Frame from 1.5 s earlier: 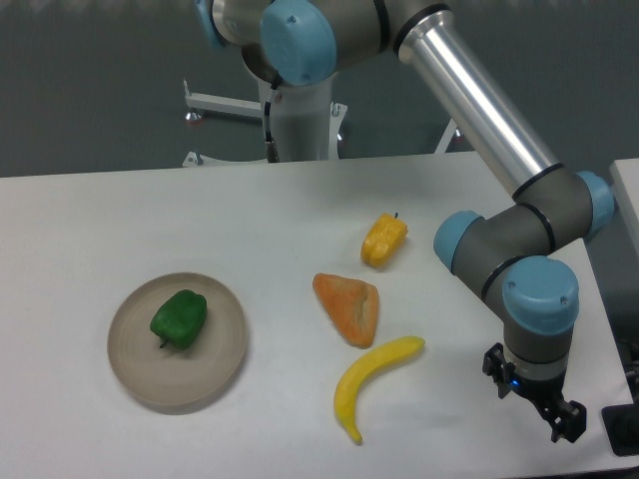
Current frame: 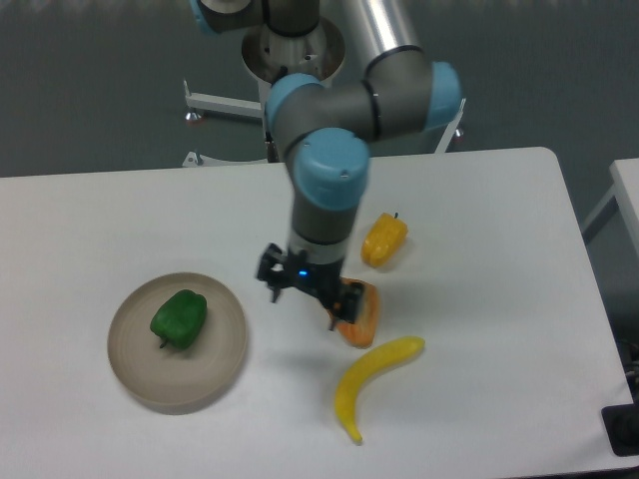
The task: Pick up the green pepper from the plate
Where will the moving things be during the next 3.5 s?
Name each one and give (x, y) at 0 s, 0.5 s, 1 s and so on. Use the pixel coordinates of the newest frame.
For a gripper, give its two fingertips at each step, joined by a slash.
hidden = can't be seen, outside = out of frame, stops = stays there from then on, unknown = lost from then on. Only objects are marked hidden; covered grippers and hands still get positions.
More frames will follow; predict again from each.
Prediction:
green pepper: (179, 318) (179, 318) (179, 318) (178, 319) (177, 319) (176, 320) (234, 313) (284, 307)
gripper: (328, 321)/(274, 297) (254, 313)/(203, 290) (225, 312)/(177, 288) (211, 318)/(165, 293) (205, 324)/(162, 300) (192, 320)/(172, 309) (222, 325)/(199, 314) (361, 297)/(338, 283)

